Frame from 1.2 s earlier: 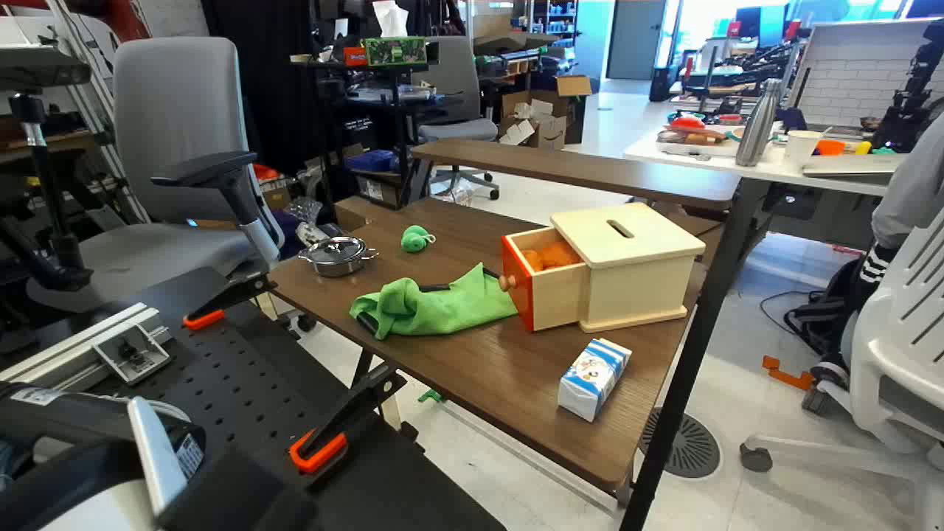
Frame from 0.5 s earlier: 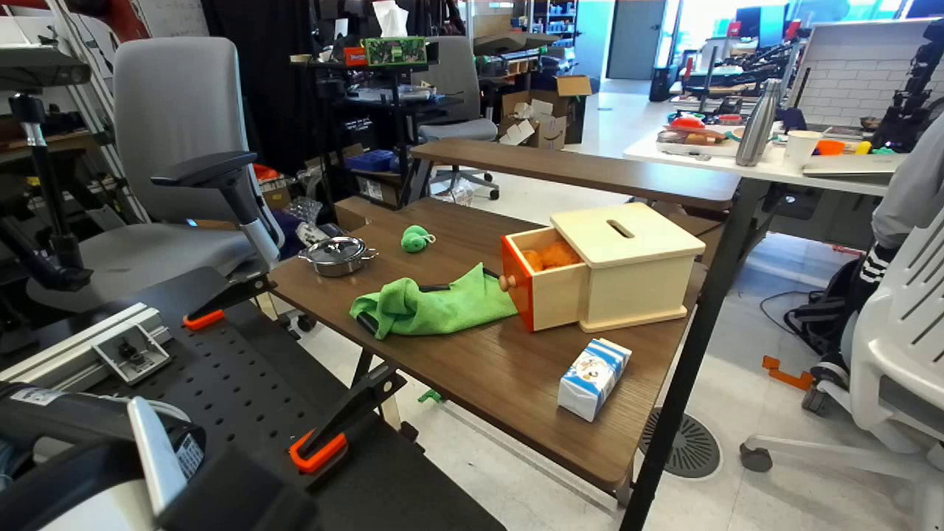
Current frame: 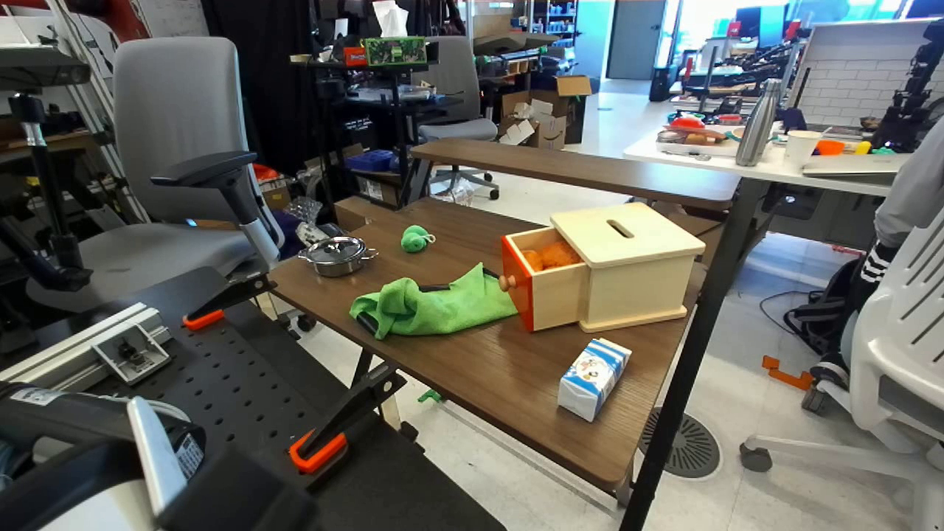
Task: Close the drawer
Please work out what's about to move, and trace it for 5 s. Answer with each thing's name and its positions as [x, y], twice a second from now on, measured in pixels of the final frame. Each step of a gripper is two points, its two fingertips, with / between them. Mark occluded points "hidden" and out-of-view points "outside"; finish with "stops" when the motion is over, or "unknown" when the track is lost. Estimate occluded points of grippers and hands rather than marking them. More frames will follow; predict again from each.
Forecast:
wooden drawer with red front: [553, 276] [553, 276] [553, 276] [553, 276] [555, 276] [556, 276] [577, 272] [599, 268] stops
gripper: outside [313, 94]/[302, 72] [373, 193]/[372, 164] [422, 253]/[417, 222] [484, 288]/[472, 255] [510, 296]/[496, 265] [536, 289]/[521, 258] [565, 298]/[550, 265] [569, 301]/[554, 268] [545, 282]/[529, 251] [498, 270]/[480, 240]

